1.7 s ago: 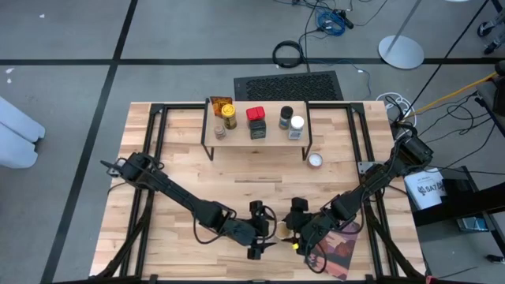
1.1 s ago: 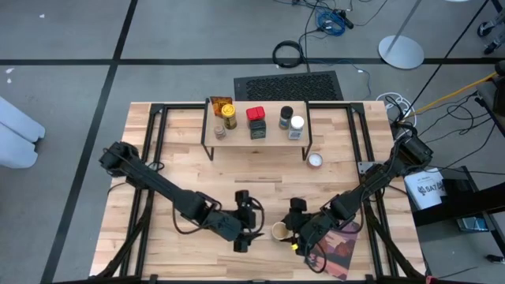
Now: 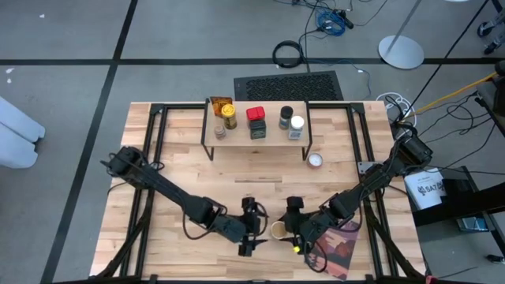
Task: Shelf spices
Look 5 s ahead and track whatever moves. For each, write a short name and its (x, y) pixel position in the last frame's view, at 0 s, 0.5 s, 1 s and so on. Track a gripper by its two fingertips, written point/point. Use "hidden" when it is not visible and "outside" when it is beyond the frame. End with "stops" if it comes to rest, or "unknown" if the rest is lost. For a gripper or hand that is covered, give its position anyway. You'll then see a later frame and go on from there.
robot's left gripper: (268, 218)/(267, 241) (269, 214)/(269, 237) (269, 215)/(268, 237) (269, 215)/(268, 238) (269, 215)/(268, 238) (269, 215)/(268, 238) (269, 215)/(268, 238) (269, 215)/(268, 238) (269, 215)/(268, 238) (268, 215)/(267, 237) (257, 206)/(257, 230)
robot's right gripper: (280, 239)/(277, 222) (284, 235)/(282, 218) (288, 231)/(285, 214) (291, 228)/(288, 210) (289, 230)/(286, 212) (288, 228)/(286, 211) (289, 228)/(286, 212) (290, 227)/(288, 210) (291, 225)/(289, 210) (291, 223)/(289, 207) (287, 209)/(286, 193)

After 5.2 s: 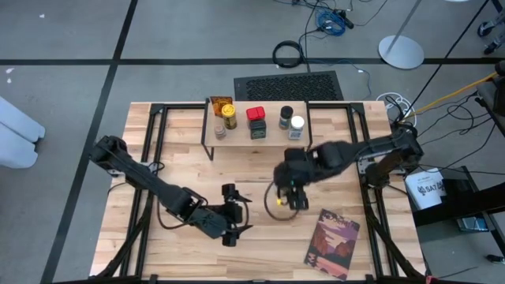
robot's left gripper: (252, 202)/(253, 226) (247, 199)/(248, 223) (248, 192)/(250, 216) stops
robot's right gripper: (284, 195)/(283, 178) (284, 152)/(285, 135) (286, 135)/(287, 119) (280, 137)/(280, 121) (281, 134)/(281, 120) (281, 135)/(281, 120) (281, 134)/(281, 119) (281, 132)/(280, 117) (281, 131)/(281, 116) (280, 131)/(281, 113) (283, 125)/(284, 106)

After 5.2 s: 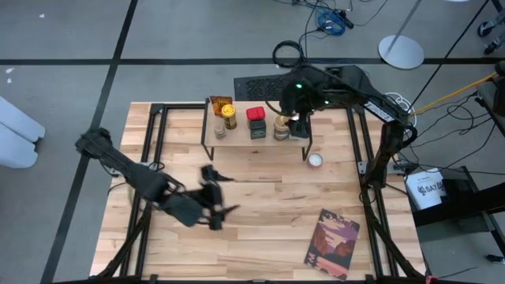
robot's left gripper: (238, 181)/(242, 206) (201, 143)/(207, 162) (197, 146)/(198, 151) (181, 140)/(181, 140) (192, 148)/(192, 148) (207, 149)/(207, 150) (207, 156)/(207, 156) (205, 161)/(205, 162) (206, 161)/(206, 161) (204, 160)/(204, 160) (203, 164)/(203, 165)
robot's right gripper: (284, 124)/(286, 105) (302, 125)/(305, 109) (317, 124)/(318, 121) (335, 137)/(335, 137) (335, 153)/(335, 153) (328, 161)/(328, 161) (319, 178)/(319, 178) (313, 185)/(313, 185) (313, 189)/(313, 189) (313, 189)/(313, 189) (311, 186)/(311, 186)

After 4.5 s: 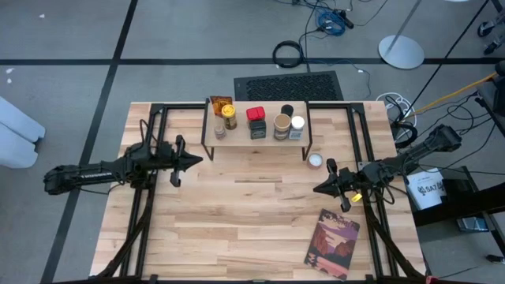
robot's left gripper: (204, 160)/(204, 160) (203, 164)/(203, 165) (203, 170)/(203, 170) (198, 169)/(198, 169) (198, 169)/(198, 169) (199, 171)/(199, 171) (200, 175)/(200, 175) (201, 172)/(201, 172) stops
robot's right gripper: (313, 189)/(313, 189) (311, 186)/(311, 186) (312, 185)/(312, 185) (318, 186)/(318, 186) (321, 186)/(321, 186) (321, 184)/(321, 184) (321, 183)/(321, 183) (318, 178)/(318, 178) (317, 174)/(317, 174) stops

